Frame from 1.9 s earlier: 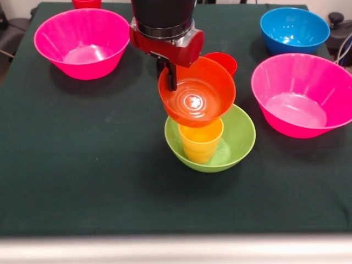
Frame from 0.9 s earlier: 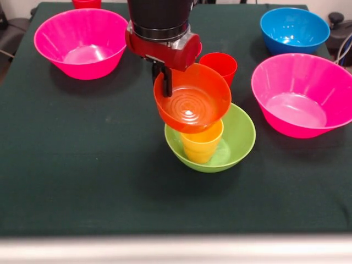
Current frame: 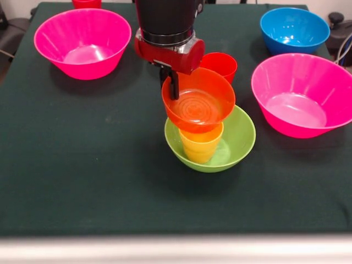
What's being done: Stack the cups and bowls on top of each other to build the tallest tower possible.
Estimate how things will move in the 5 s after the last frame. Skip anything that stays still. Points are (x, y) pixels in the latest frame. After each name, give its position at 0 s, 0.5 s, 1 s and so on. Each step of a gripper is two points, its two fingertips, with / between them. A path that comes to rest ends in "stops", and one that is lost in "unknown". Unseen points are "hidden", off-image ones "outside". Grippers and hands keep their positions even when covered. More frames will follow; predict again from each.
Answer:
orange bowl: (199, 100) (201, 100) (204, 101) (208, 101) (208, 100) (208, 96) (206, 94) (205, 95) (205, 96) (201, 99) (198, 102)
gripper: (172, 99)/(172, 99) (178, 97)/(178, 97) (181, 100)/(181, 100) (184, 100)/(184, 100) (183, 100)/(183, 100) (181, 96)/(181, 96) (179, 94)/(179, 94) (178, 96)/(178, 96) (177, 97)/(177, 97) (173, 99)/(173, 99) (169, 103)/(169, 103)

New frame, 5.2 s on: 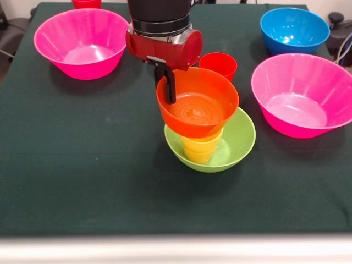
orange bowl: (197, 102) (196, 102) (193, 102) (192, 103) (194, 104) (200, 107) (206, 108) (197, 124) (199, 127) stops
gripper: (168, 103)/(168, 103) (167, 103)/(167, 103) (164, 103)/(164, 103) (163, 103)/(163, 103) (166, 104)/(166, 104) (173, 107)/(173, 107) (178, 107)/(177, 107) (195, 110)/(174, 104) (203, 112)/(182, 105) (190, 75)/(168, 67) (144, 29)/(120, 20)

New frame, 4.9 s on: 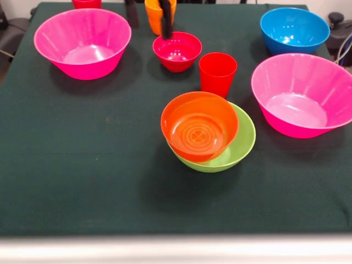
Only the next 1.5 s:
gripper: (166, 41)/(142, 32) (99, 14)/(74, 4) outside outside

